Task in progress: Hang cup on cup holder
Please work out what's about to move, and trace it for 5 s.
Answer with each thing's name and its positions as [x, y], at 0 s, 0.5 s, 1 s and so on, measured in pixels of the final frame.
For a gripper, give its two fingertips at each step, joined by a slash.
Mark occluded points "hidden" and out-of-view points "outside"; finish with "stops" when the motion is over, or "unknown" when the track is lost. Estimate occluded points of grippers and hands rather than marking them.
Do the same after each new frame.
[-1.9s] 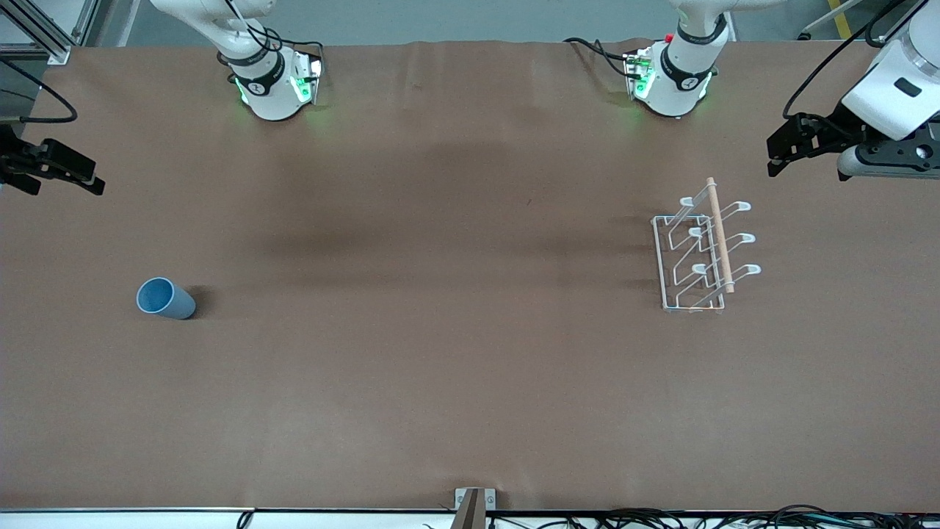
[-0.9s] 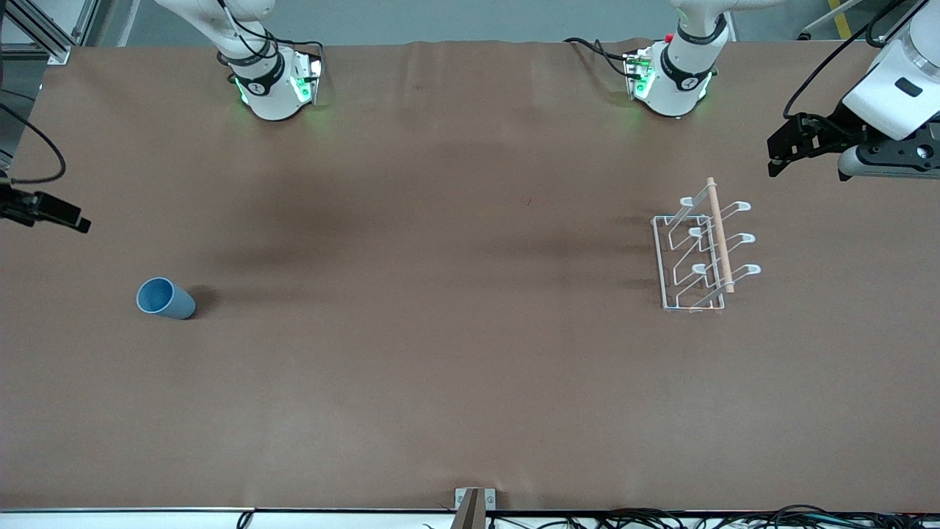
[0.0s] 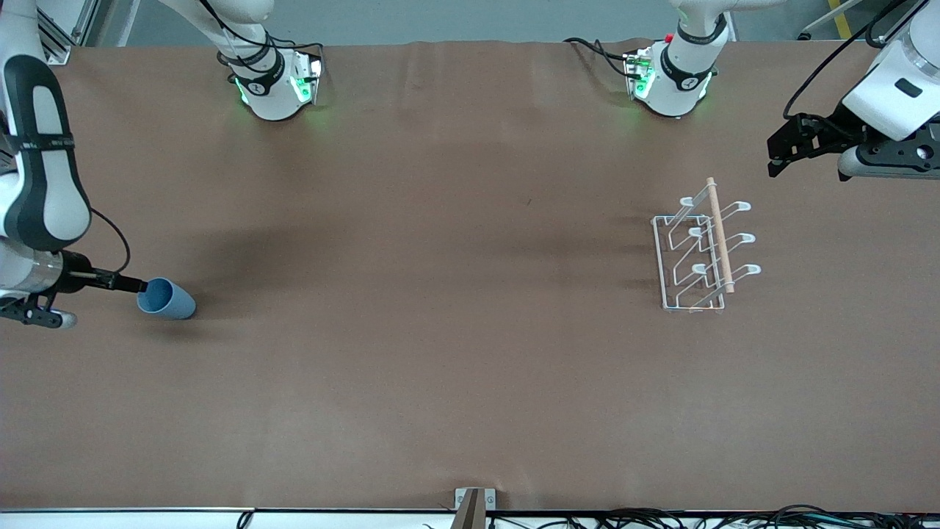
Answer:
blue cup: [166, 298] [167, 298] [169, 298] [213, 285] [260, 271] [307, 256] [352, 237] [384, 240] [390, 241] stops
robot's left gripper: [773, 173]/[838, 176] [773, 173]/[838, 176] [773, 173]/[838, 176] [773, 173]/[838, 177] [773, 173]/[838, 177] [759, 170]/[825, 177] [626, 148]/[686, 171] [505, 132]/[553, 168] [412, 165]/[447, 204] [382, 194]/[410, 233] [384, 203]/[403, 244]
robot's right gripper: [105, 278]/[142, 286] [126, 288]/[159, 294] [147, 292]/[154, 293] [141, 295]/[143, 295] [194, 280]/[196, 280] [291, 255]/[293, 254] [339, 238]/[340, 238] [374, 234]/[374, 234] [380, 238]/[380, 238] stops

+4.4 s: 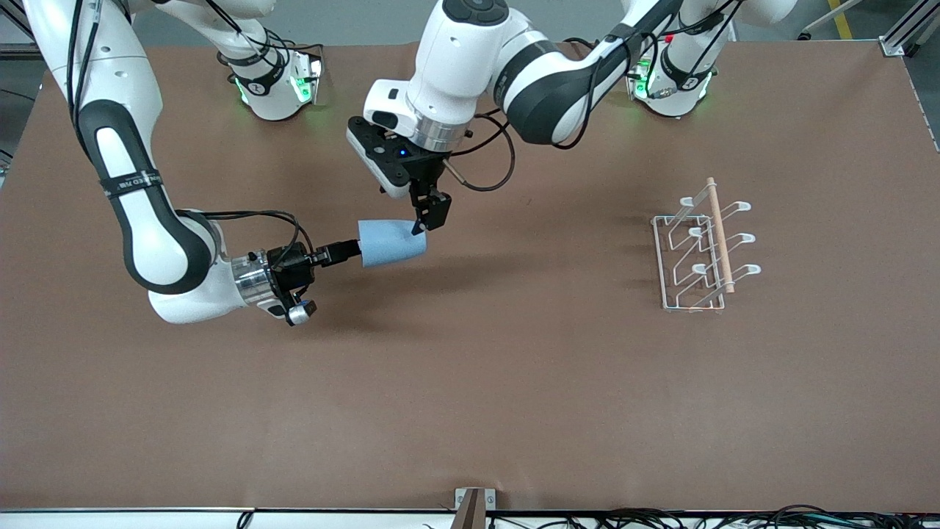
blue cup: [392, 242] [395, 240] [397, 238] [414, 236] [473, 234] [587, 235] [664, 245] [700, 245] [705, 257] stops
robot's left gripper: [385, 192]/[414, 231] [383, 201]/[404, 241] [388, 217]/[403, 257] [396, 229]/[407, 260] [462, 226]/[477, 257] [592, 222]/[609, 251] [680, 232]/[692, 265] [713, 234]/[721, 267] [721, 246]/[725, 280] stops
robot's right gripper: [381, 239]/[381, 239] [384, 236]/[384, 236] [389, 230]/[389, 229] [388, 229]/[388, 229] [379, 233]/[381, 231] [317, 261]/[332, 254] [193, 273]/[227, 259] [77, 241]/[131, 232] [24, 191]/[87, 190] [16, 178]/[78, 180] [19, 184]/[79, 187]

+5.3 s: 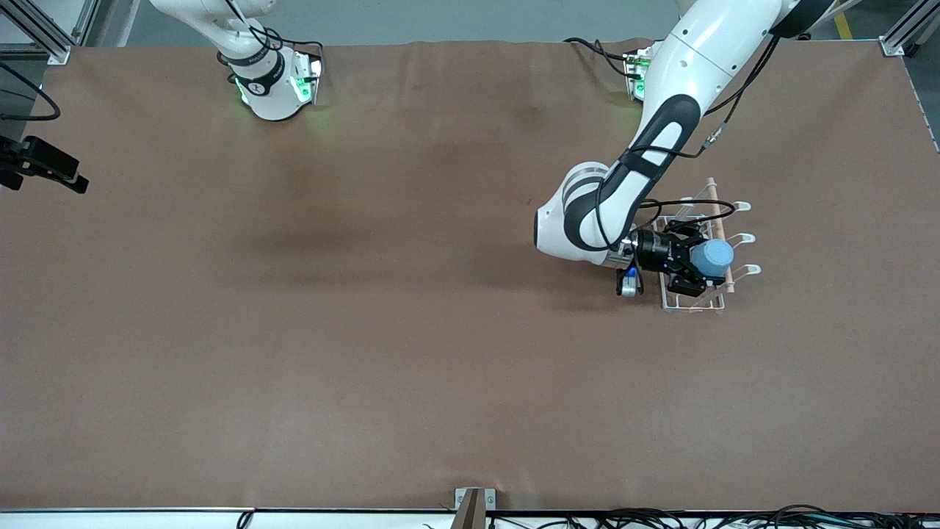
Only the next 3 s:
blue cup: [703, 262] [686, 276] stops
robot's left gripper: [723, 249]/[727, 281] [709, 241]/[722, 275] [690, 247]/[727, 273] [695, 241]/[752, 257] [748, 229]/[819, 241] [785, 166]/[860, 172] [772, 147]/[837, 146]

